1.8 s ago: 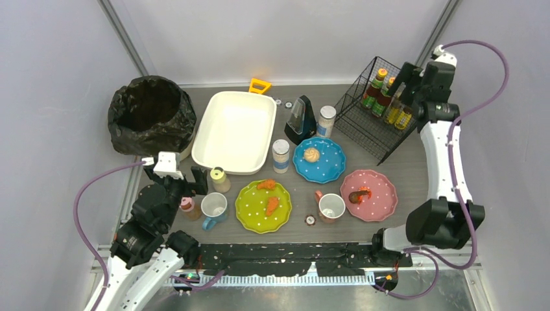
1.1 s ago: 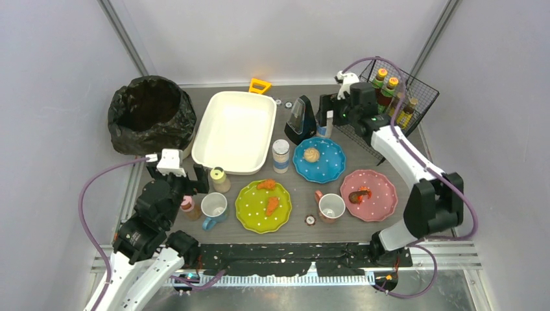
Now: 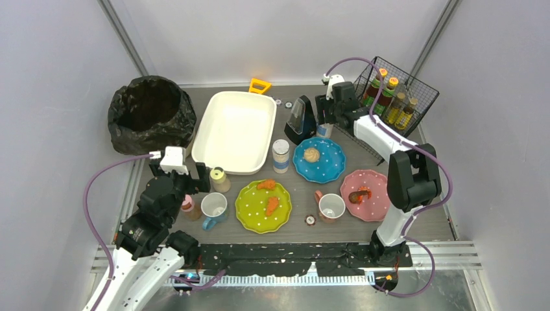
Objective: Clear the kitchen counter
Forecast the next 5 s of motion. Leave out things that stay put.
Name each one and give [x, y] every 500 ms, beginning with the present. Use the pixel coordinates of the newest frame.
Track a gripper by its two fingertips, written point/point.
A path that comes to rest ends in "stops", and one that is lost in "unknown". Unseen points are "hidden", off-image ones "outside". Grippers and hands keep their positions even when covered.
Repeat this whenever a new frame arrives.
tall jar with blue label: [326, 122] [331, 114] [365, 89] [363, 94] [361, 99] stops
robot's left gripper: [178, 165]/[208, 167] [179, 165]/[208, 167] [178, 165]/[207, 167] [178, 165]/[207, 167] [178, 165]/[207, 167] [179, 165]/[208, 167] [178, 176]/[207, 172] [186, 193]/[213, 185] [190, 184]/[217, 177] [173, 181]/[200, 173] [171, 178]/[199, 172]
robot's right gripper: [319, 117]/[334, 113] [327, 106]/[344, 102] [361, 78]/[381, 78] [369, 78]/[387, 81] [357, 89]/[373, 91] [351, 90]/[372, 94] [355, 88]/[380, 91] [342, 128]/[365, 130] [288, 152]/[306, 140] [273, 158]/[291, 145] [275, 159]/[287, 150]

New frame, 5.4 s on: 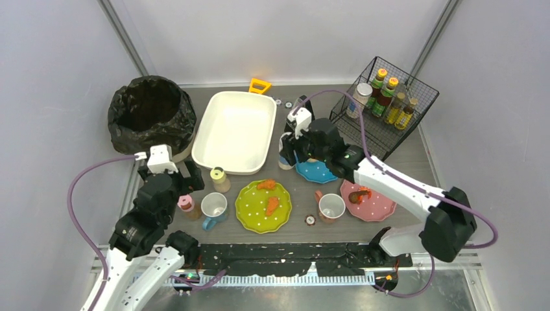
tall jar with blue label: [286, 151] [352, 113] [375, 102] [384, 101] [375, 110] stops
robot's left gripper: [169, 172]/[199, 167] [171, 171]/[201, 168] [170, 172]/[199, 169] [169, 172]/[198, 169] [169, 172]/[199, 169] [170, 172]/[200, 169] [177, 173]/[206, 170] [196, 174]/[222, 174] [208, 175]/[227, 179] [211, 176]/[225, 179] [213, 176]/[225, 179]
robot's right gripper: [282, 152]/[295, 142] [346, 104]/[364, 103] [384, 91]/[401, 95] [383, 87]/[400, 92] [372, 105]/[387, 109] [366, 101]/[386, 107] [368, 100]/[391, 108] [324, 136]/[347, 134] [326, 142]/[348, 137] [324, 145]/[346, 139] [316, 151]/[337, 142]

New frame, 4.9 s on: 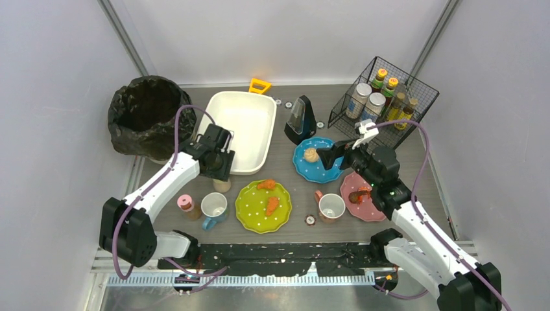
spice jar with yellow lid: [220, 180] [231, 178] [246, 175] [262, 178] [266, 178] [281, 164] [309, 137] [344, 110] [354, 106] [355, 110] [352, 115]
robot's left gripper: [213, 176]/[225, 179] [215, 174]/[227, 176] [235, 172]/[247, 177] [248, 178]/[259, 185] [249, 175]/[259, 182] [227, 160]/[252, 176] [175, 172]/[205, 171] [164, 180]/[193, 173] stops
robot's right gripper: [318, 150]/[339, 142] [294, 170]/[311, 153] [263, 189]/[274, 165] [252, 188]/[262, 163] [253, 184]/[259, 168] [264, 180]/[272, 166] [311, 130]/[326, 124] [347, 99]/[363, 99] [349, 100]/[364, 102] stops

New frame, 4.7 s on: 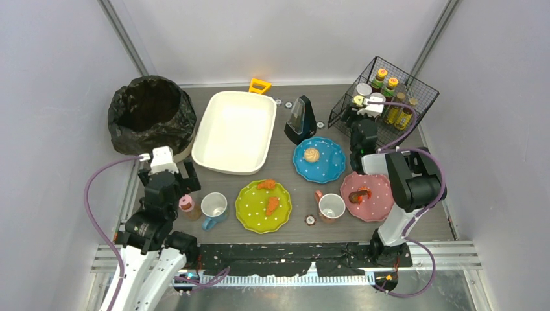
spice jar with yellow lid: [355, 110] [350, 119] stops
spice jar with pink lid: [189, 208] [189, 208] [189, 208] [189, 208] [189, 208] [189, 208] [191, 178] [234, 175] [263, 186] [269, 192] [269, 192]
robot's left gripper: [163, 177]/[192, 171] [163, 177]/[192, 171] [164, 178]/[193, 171] [171, 192]/[196, 182] [175, 203]/[195, 192] [180, 205]/[192, 198] [179, 178]/[193, 174] [227, 167]/[239, 174] [257, 176]/[263, 189] [265, 184]/[268, 198] [259, 177]/[265, 204]
robot's right gripper: [349, 103]/[364, 106] [347, 102]/[363, 107] [348, 95]/[372, 101] [351, 109]/[376, 114] [342, 125]/[366, 127] [340, 123]/[364, 124] [317, 133]/[339, 125] [281, 169]/[294, 145] [268, 197]/[274, 167] [262, 202]/[264, 180] [263, 203]/[265, 184]

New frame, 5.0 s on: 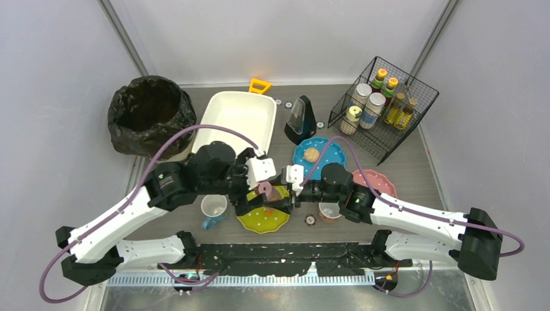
spice jar with pink lid: [269, 192] [292, 160] [365, 113] [375, 117] [373, 118] [373, 120] [372, 121] [371, 122] [370, 126] hidden [368, 134]
robot's left gripper: [256, 175]/[264, 204] [207, 153]/[233, 171] [186, 165]/[215, 170] [174, 164]/[204, 165] stops
robot's right gripper: [264, 203]/[265, 185] [286, 164]/[296, 151] [358, 111]/[375, 113] [371, 113]/[386, 119] [370, 112]/[384, 119] [371, 112]/[384, 120] [372, 113]/[385, 120] [371, 113]/[385, 119] [365, 121]/[384, 129] [368, 115]/[389, 122] [375, 115]/[394, 123]

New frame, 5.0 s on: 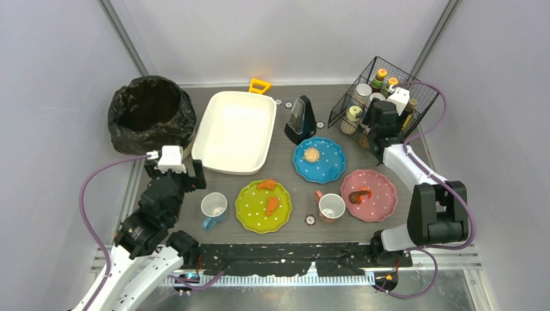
robot's left gripper: [171, 163]/[201, 163] [171, 163]/[201, 163] [172, 163]/[202, 164] [172, 163]/[202, 164] [172, 163]/[202, 164] [178, 163]/[207, 165] [184, 164]/[213, 167] [183, 163]/[212, 166] [182, 163]/[210, 166] [181, 163]/[210, 166] [189, 166]/[217, 167]
robot's right gripper: [375, 115]/[393, 122] [372, 113]/[389, 120] [369, 127]/[386, 133] [367, 127]/[384, 132] [363, 121]/[376, 124] [356, 119]/[378, 125] [315, 141]/[335, 139] [285, 185]/[299, 181] [283, 199]/[294, 197] [282, 203]/[289, 202] [287, 199]/[288, 199]

